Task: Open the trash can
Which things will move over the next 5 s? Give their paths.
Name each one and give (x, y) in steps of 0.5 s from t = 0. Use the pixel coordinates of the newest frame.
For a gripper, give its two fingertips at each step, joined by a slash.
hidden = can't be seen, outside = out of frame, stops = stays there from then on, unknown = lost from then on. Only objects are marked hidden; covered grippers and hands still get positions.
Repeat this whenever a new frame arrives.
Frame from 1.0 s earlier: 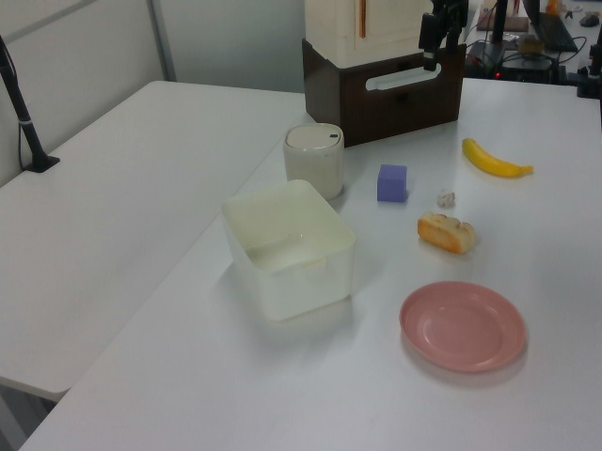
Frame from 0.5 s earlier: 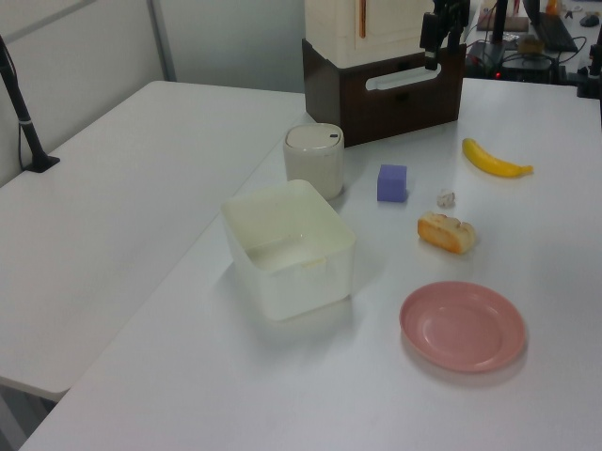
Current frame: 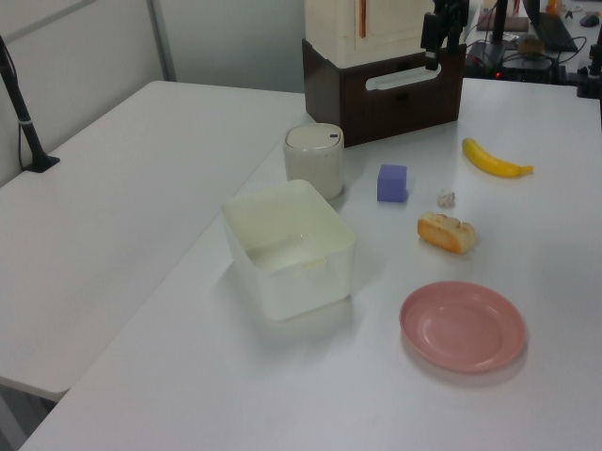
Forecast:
gripper: (451, 54)/(432, 70) (456, 57)/(440, 73) (456, 57)/(441, 73) (457, 58)/(443, 74) (457, 58)/(444, 74) (456, 59)/(444, 75) (415, 69)/(413, 72) (358, 95)/(357, 95) (336, 117)/(336, 117) (339, 120)/(339, 121) (340, 132)/(339, 132)

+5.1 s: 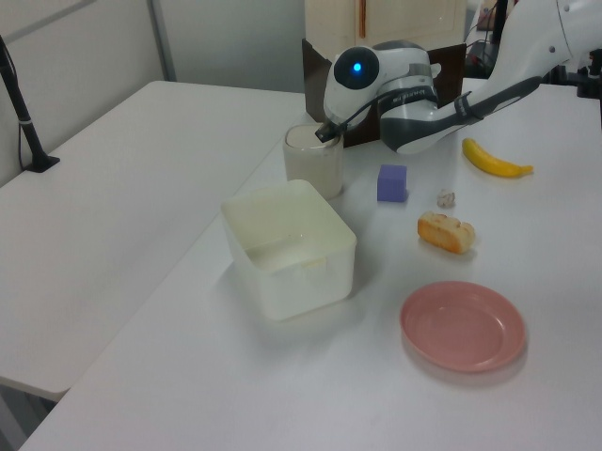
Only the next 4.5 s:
gripper: (339, 132)/(339, 132) (339, 132)/(339, 132) (339, 113)/(338, 113) (339, 114)/(339, 114) (337, 128)/(336, 128) (336, 129)/(335, 130) (337, 87)/(337, 88) (420, 72)/(420, 72) (446, 76)/(439, 83) (451, 65)/(436, 81)

